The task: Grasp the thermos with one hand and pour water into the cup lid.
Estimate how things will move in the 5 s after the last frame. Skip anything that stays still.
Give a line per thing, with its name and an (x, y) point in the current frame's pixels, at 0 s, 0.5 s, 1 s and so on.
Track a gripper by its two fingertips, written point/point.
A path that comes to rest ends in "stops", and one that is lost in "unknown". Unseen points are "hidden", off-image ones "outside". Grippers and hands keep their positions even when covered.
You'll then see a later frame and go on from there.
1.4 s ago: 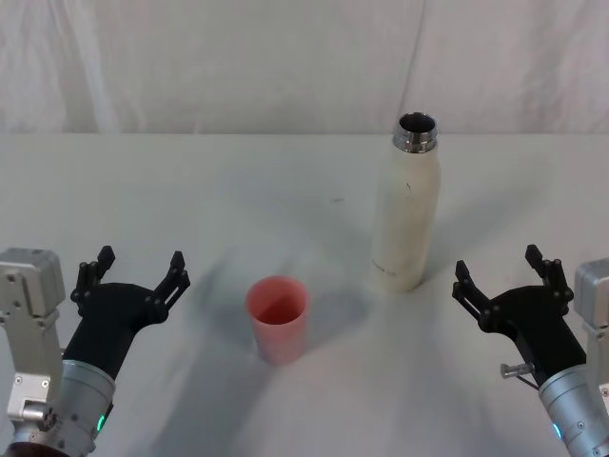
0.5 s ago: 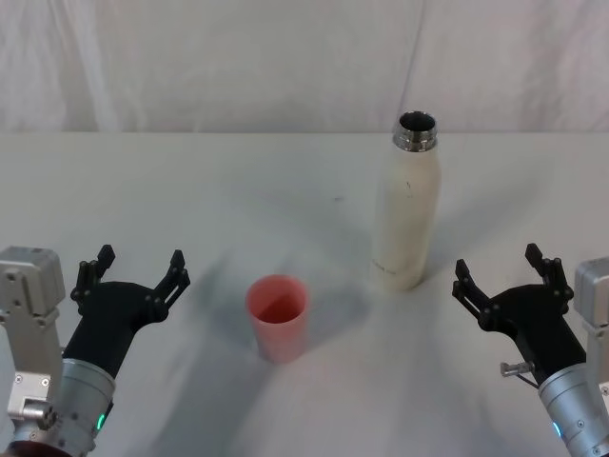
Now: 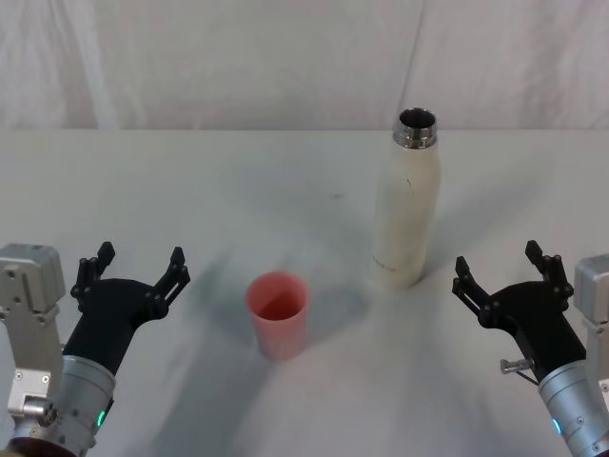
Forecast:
robot's right gripper: (459, 256)/(526, 243) (459, 256)/(526, 243) (459, 256)/(526, 243) (459, 256)/(526, 243) (453, 254)/(519, 240) (424, 248)/(486, 233) (408, 237)/(467, 222) (392, 228)/(450, 210) (382, 222)/(439, 203) (377, 216)/(435, 198) (373, 213)/(430, 194)

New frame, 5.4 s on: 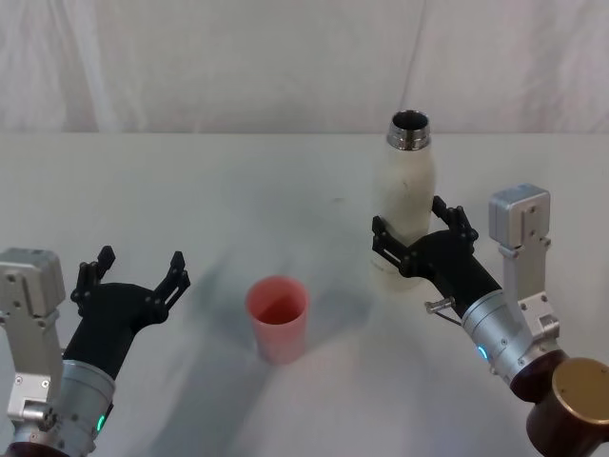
cream thermos bottle: (402, 204) (406, 205) (405, 202) (406, 201) (406, 199) (413, 181) (421, 165) (422, 163) stops
robot's right gripper: (373, 213)/(429, 195) (378, 210)/(434, 191) (372, 206)/(427, 187) (367, 202)/(422, 185) (370, 199)/(421, 183) (374, 184)/(428, 166) (384, 163)/(440, 144) stops

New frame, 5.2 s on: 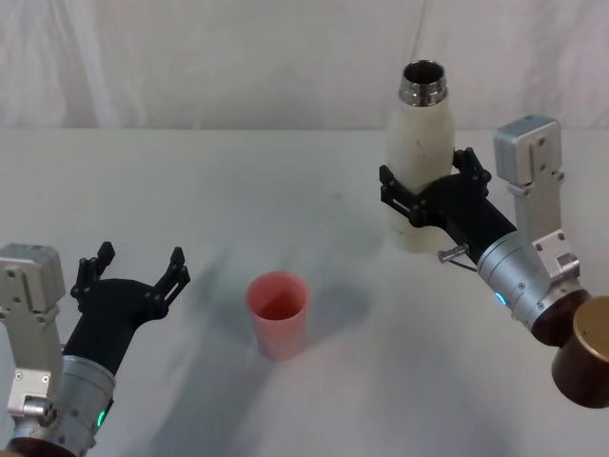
cream thermos bottle: (420, 159) (408, 169) (399, 180) (394, 194) (388, 207) (392, 212) (391, 217) (388, 220) (386, 220) stops
robot's right gripper: (380, 166)/(436, 142) (368, 183)/(421, 143) (360, 200)/(408, 151) (353, 218)/(392, 164) (355, 228)/(385, 173) (361, 235)/(385, 180) (362, 246)/(378, 192) (361, 250)/(371, 197) (361, 250)/(366, 198) (360, 247)/(364, 196) (360, 244)/(363, 193)

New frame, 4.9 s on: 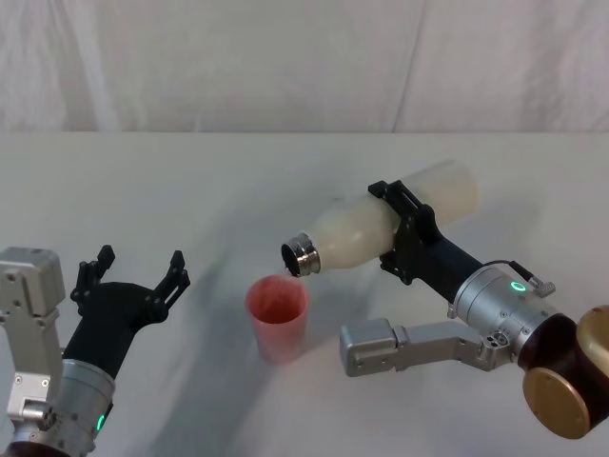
cream thermos bottle: (383, 219) (383, 217) (382, 215) (382, 210) (382, 208) (384, 205) (385, 205) (386, 203) (389, 197) (394, 189) (406, 179)
robot's right gripper: (359, 245)/(362, 194) (360, 243)/(363, 192) (359, 241)/(360, 190) (359, 240)/(360, 189) (358, 238)/(361, 186) (358, 235)/(368, 180) (357, 234)/(368, 180) (356, 230)/(375, 173) (355, 219)/(390, 164) (356, 207)/(401, 159) (366, 191)/(417, 155)

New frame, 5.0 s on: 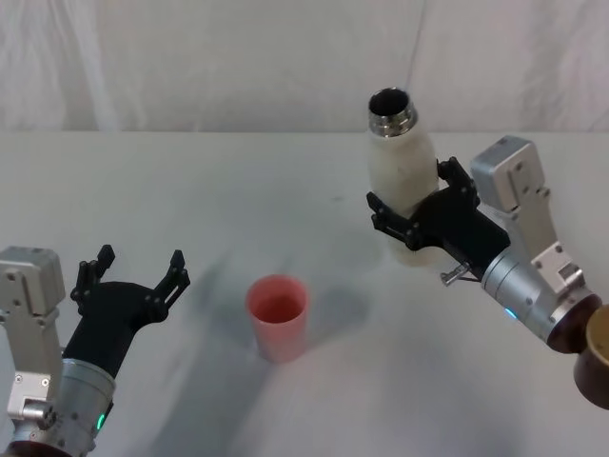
robot's right gripper: (366, 191)/(417, 155) (369, 186)/(420, 161) (375, 184)/(426, 159) (384, 182)/(435, 159) (380, 179)/(430, 158) (377, 182)/(426, 163) (377, 185)/(426, 166) (375, 188)/(424, 169) (374, 189)/(423, 171) (374, 191)/(426, 172) (381, 193)/(433, 174)

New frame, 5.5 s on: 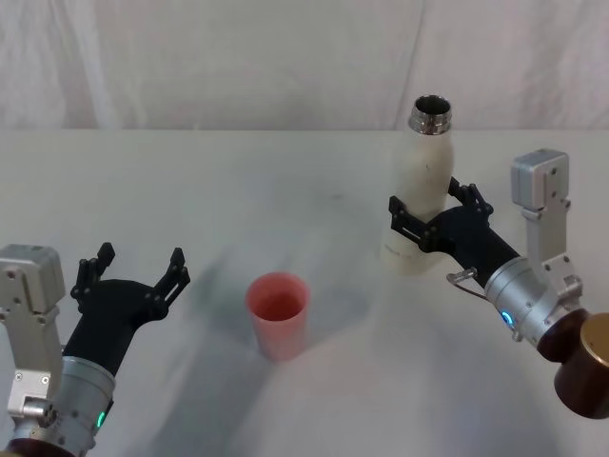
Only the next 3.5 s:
robot's right gripper: (391, 196)/(443, 177) (401, 197)/(456, 178) (427, 210)/(485, 193) (451, 227)/(515, 210) (443, 258)/(506, 240) (429, 270)/(491, 252) (434, 263)/(496, 247) (429, 258)/(491, 242)

